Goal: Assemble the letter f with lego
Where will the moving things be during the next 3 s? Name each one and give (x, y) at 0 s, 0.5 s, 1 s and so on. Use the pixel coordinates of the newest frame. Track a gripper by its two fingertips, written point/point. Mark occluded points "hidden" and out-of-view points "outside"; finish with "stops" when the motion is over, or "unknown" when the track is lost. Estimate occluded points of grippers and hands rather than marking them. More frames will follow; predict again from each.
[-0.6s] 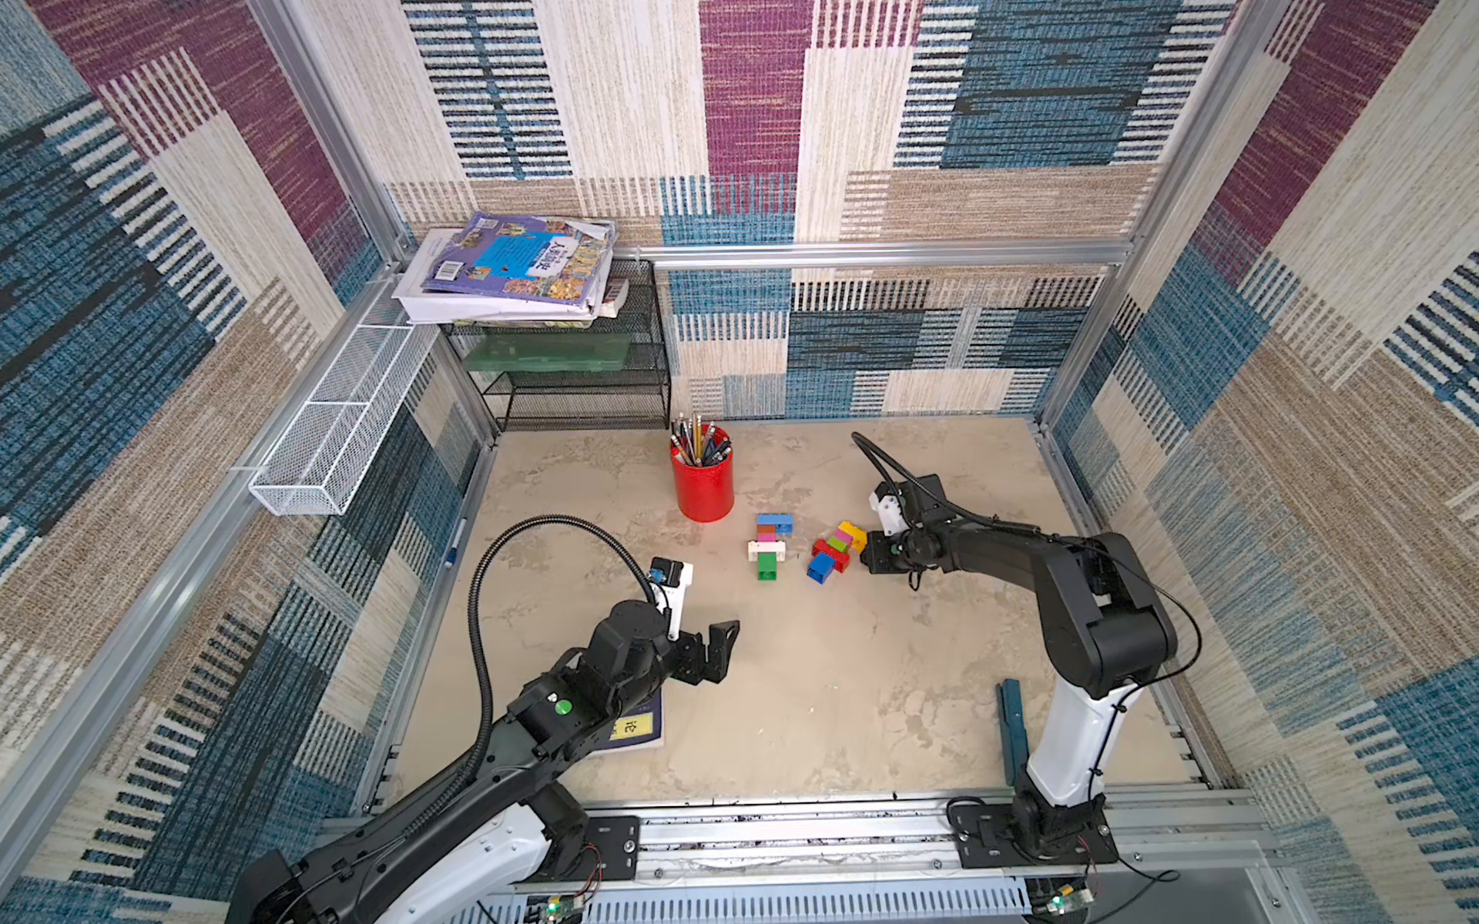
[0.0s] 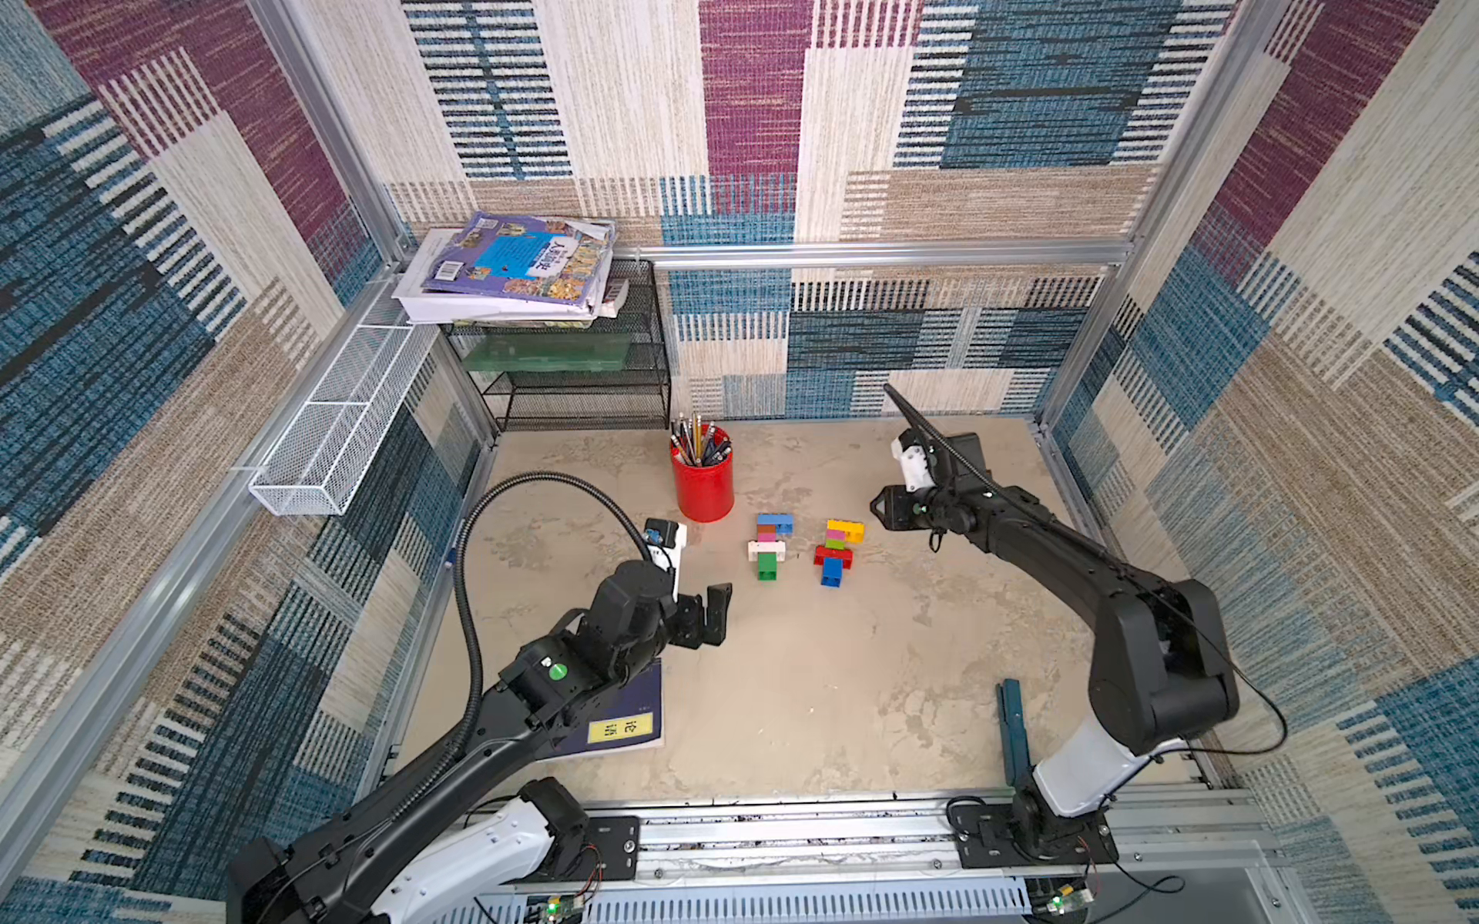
robot's left gripper: (666, 578)/(730, 589) (582, 473)/(657, 492) (559, 555)/(620, 563) (570, 572)/(628, 577) (572, 549)/(629, 554) stops
robot's right gripper: (871, 507)/(889, 506) (964, 431)/(1025, 436) (985, 498)/(1047, 508) (962, 528)/(1018, 535) stops

